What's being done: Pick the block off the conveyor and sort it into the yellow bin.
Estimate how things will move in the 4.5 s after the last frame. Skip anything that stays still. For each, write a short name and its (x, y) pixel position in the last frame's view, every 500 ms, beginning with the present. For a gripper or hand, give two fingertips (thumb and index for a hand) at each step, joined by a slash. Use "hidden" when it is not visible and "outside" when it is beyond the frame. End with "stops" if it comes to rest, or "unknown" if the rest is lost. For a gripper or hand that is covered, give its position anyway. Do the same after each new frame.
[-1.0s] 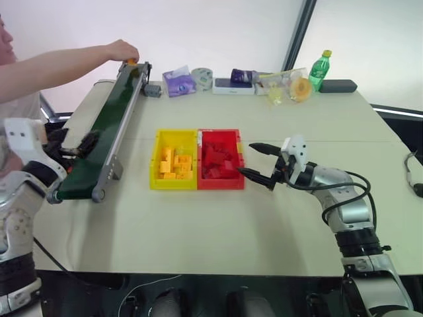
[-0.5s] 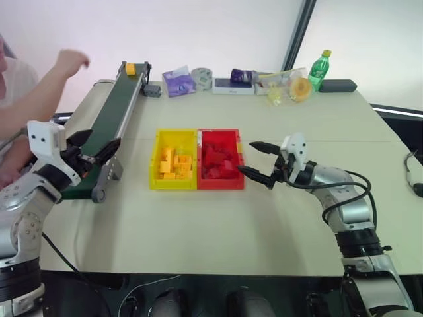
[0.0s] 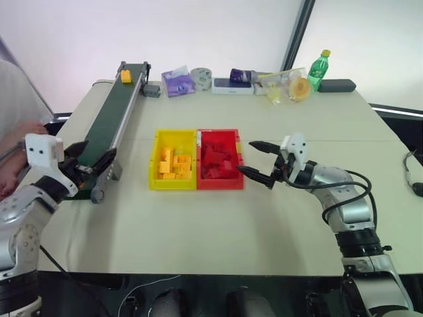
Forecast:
yellow toy block: (126, 77) (122, 85) (118, 94) (113, 104) (107, 116) (107, 122) (110, 124) (125, 124) (151, 135) (169, 145)
left gripper: (88, 141)/(116, 149) (73, 139)/(103, 143) (59, 137)/(91, 138) (63, 138)/(94, 138) (76, 135)/(104, 135) (86, 130)/(111, 130) (97, 127)/(119, 127) (119, 122)/(137, 124) (145, 132)/(163, 134) (166, 137)/(186, 139)
human hand on the right: (42, 130)/(46, 135) (37, 136)/(41, 142) (31, 142)/(37, 148) (28, 141)/(34, 148) (38, 134)/(43, 140) (43, 132)/(47, 137) stops

